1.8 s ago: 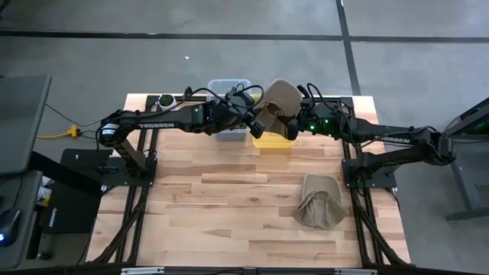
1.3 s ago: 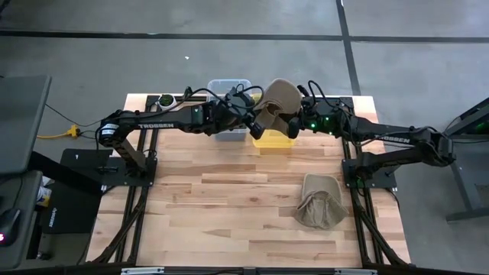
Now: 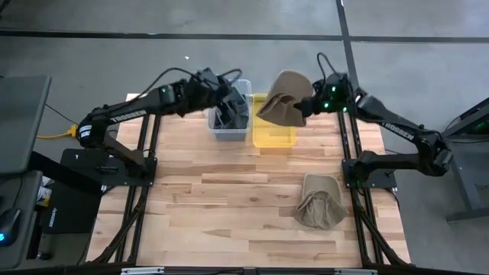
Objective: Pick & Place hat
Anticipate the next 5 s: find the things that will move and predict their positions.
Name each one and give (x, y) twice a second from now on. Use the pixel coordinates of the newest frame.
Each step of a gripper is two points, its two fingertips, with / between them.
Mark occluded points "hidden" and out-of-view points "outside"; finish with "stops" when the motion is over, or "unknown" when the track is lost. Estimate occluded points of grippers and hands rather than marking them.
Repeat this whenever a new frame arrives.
tan baseball cap: (286, 100) (280, 103) (275, 112) (274, 116) (274, 120) stops
robot's left gripper: (231, 85)/(238, 97) (231, 79)/(233, 89) (228, 77)/(230, 87) (228, 77)/(230, 87) (228, 77)/(230, 87) (228, 77)/(230, 87) (228, 77)/(229, 88) (227, 77)/(229, 87) (228, 79)/(230, 88) (241, 100)/(243, 111) (256, 126)/(258, 136)
robot's right gripper: (293, 106)/(293, 106) (289, 105)/(289, 105) (281, 110)/(281, 110) (281, 118)/(282, 118) (280, 117)/(284, 118) (280, 114)/(287, 114) (290, 106)/(296, 106) (292, 107)/(298, 106) (296, 121)/(301, 117) (312, 139)/(317, 134) (328, 162)/(334, 159)

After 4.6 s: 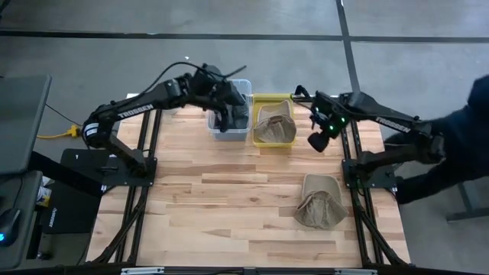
robot's left gripper: (244, 105)/(245, 116) (259, 129)/(261, 140) (267, 146)/(269, 156) (266, 149)/(268, 159) (265, 153)/(265, 164) (262, 155)/(262, 165) (262, 155)/(262, 165) (261, 155)/(261, 165) (261, 155)/(262, 165) (261, 154)/(262, 164) (251, 150)/(250, 162)
robot's right gripper: (315, 145)/(321, 140) (330, 165)/(337, 163) (335, 177)/(342, 175) (325, 189)/(332, 188) (331, 204)/(339, 203) (339, 206)/(349, 204) (337, 207)/(349, 204) (334, 207)/(346, 205) (327, 207)/(338, 205) (331, 206)/(333, 206) (331, 207)/(332, 206)

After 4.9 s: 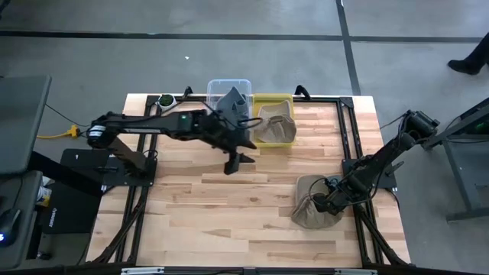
tan baseball cap: (316, 203) (316, 203) (316, 203) (316, 203) (316, 203) (314, 202) (309, 201) (304, 198) (298, 194) (294, 187) (294, 168)
robot's left gripper: (256, 150)/(255, 161) (229, 154)/(227, 164) (204, 149)/(203, 158) (194, 155)/(191, 164) (195, 158)/(192, 166) (195, 158)/(192, 167) (195, 155)/(193, 165) stops
robot's right gripper: (331, 207)/(332, 206) (331, 206)/(332, 206) (331, 206)/(331, 206) (331, 206)/(331, 206) (330, 206)/(331, 206) (328, 206)/(329, 206) (325, 207)/(326, 207) (316, 202)/(317, 202) (310, 201)/(310, 201) (304, 196)/(304, 195) (307, 182)/(308, 181)

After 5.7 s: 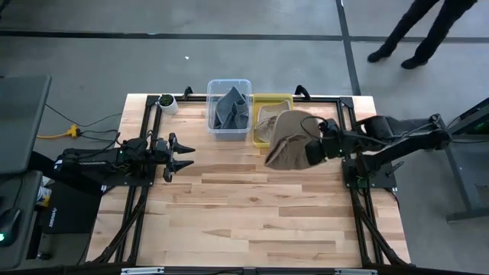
tan baseball cap: (294, 142) (289, 125) (288, 113) (285, 109) (281, 112) (280, 114) (279, 114) (277, 115) (276, 118) (275, 121) (275, 122)
robot's right gripper: (308, 152)/(309, 152) (301, 136)/(301, 136) (301, 121)/(302, 121) (296, 115)/(297, 115) (295, 115)/(295, 115) (289, 117)/(289, 117) (291, 109)/(291, 109) (292, 105)/(292, 105) (285, 122)/(285, 122) (286, 118)/(289, 118) (284, 120)/(290, 117)

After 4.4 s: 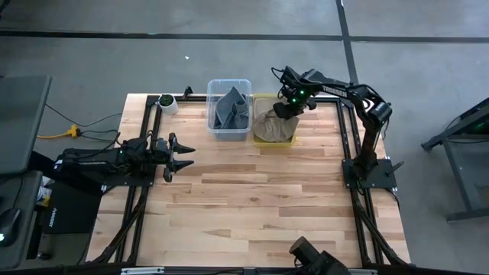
robot's right gripper: (286, 119)/(288, 118) (285, 119)/(290, 117) (289, 115)/(296, 111) (297, 109)/(302, 103) (301, 108)/(303, 104) (307, 124)/(307, 124) (312, 136)/(312, 136) (314, 143)/(314, 143) (310, 147)/(310, 147) (308, 142)/(308, 142) (308, 140)/(308, 140)

